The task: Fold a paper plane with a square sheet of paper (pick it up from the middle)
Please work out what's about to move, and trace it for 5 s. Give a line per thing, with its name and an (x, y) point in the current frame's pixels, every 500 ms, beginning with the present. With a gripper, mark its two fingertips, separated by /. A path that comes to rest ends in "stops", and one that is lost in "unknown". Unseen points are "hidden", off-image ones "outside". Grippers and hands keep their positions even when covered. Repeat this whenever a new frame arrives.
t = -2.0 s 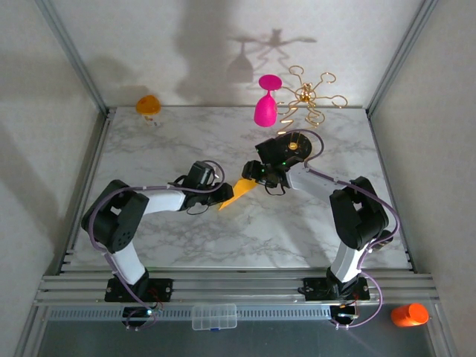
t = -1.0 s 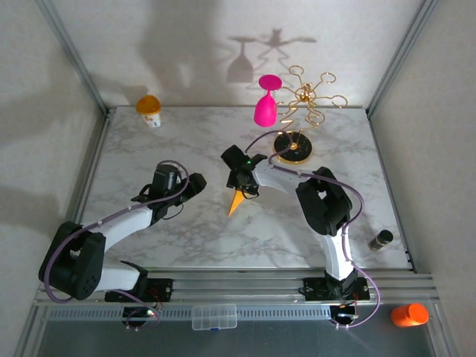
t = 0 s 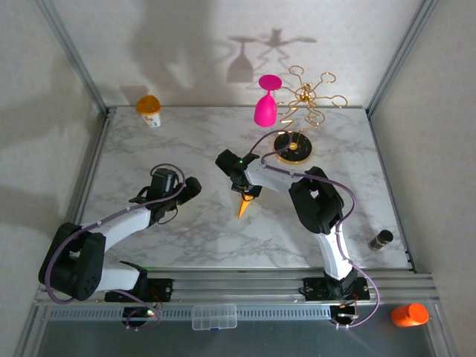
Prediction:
orange paper plane: (245, 190) (238, 179) (219, 178) (222, 192) (223, 193) (223, 195) (224, 195) (227, 193) (229, 194) stops
robot's left gripper: (177, 197)/(195, 185) (167, 192)/(185, 179) (184, 189)/(197, 177) (206, 196)/(215, 188) (213, 191)/(216, 188) (214, 194)/(215, 194) (215, 193)/(215, 193) (214, 193)/(214, 193) (214, 193)/(214, 193) (211, 196)/(211, 195) (209, 188)/(213, 185)
robot's right gripper: (250, 189)/(251, 189) (245, 174)/(245, 174) (228, 178)/(228, 178) (229, 189)/(229, 189) (228, 191)/(228, 191) (232, 191)/(232, 191) (234, 192)/(234, 192) (240, 192)/(240, 193) (246, 195)/(246, 196) (246, 196)/(246, 196) (242, 196)/(243, 196)

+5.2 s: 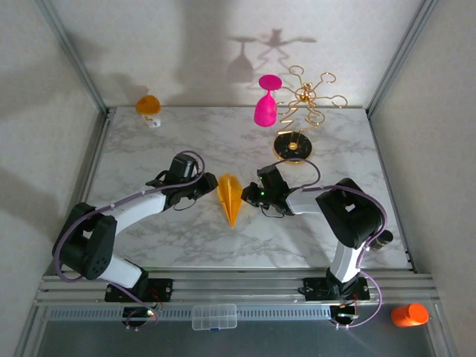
robot's left gripper: (211, 186)/(216, 183) (221, 196)/(228, 193) (222, 202)/(229, 199) (225, 204)/(232, 202) (230, 208)/(236, 205) (230, 209)/(239, 207) (228, 209)/(237, 207) (229, 206)/(235, 205) stops

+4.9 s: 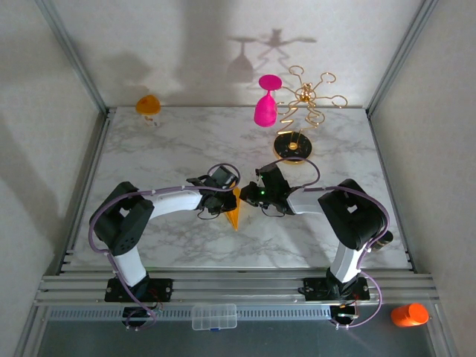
orange paper plane: (232, 202) (231, 202) (222, 179) (220, 178) (219, 178) (219, 179) (219, 177) (221, 160) (225, 144) stops
robot's left gripper: (229, 206)/(232, 205) (230, 206)/(231, 206) (220, 183)/(220, 183) (216, 183)/(219, 184) (215, 184)/(219, 184) (214, 186)/(219, 186) (216, 184)/(217, 183) (219, 163)/(219, 163) (222, 153)/(223, 153) (218, 155)/(224, 155) (218, 155)/(225, 155)
robot's right gripper: (240, 196)/(240, 197) (239, 195)/(240, 195) (248, 175)/(265, 180) (257, 182)/(275, 187) (257, 182)/(275, 186) (256, 182)/(275, 187) (257, 182)/(275, 187) (259, 182)/(278, 187) (263, 184)/(282, 190) stops

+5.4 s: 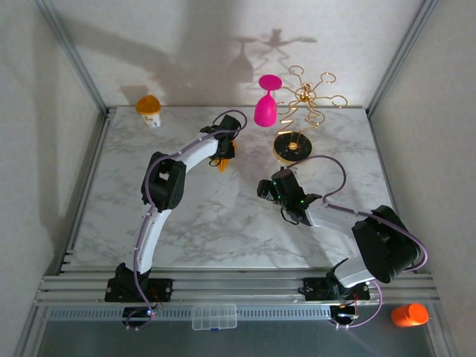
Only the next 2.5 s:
robot's left gripper: (218, 155)/(225, 155) (216, 147)/(226, 146) (206, 135)/(218, 133) (128, 162)/(153, 148) (102, 191)/(124, 172) (120, 181)/(145, 171)
robot's right gripper: (263, 187)/(282, 192) (263, 186)/(281, 192) (266, 175)/(289, 181) (307, 164)/(333, 175) (328, 170)/(354, 179) (324, 172)/(350, 177)

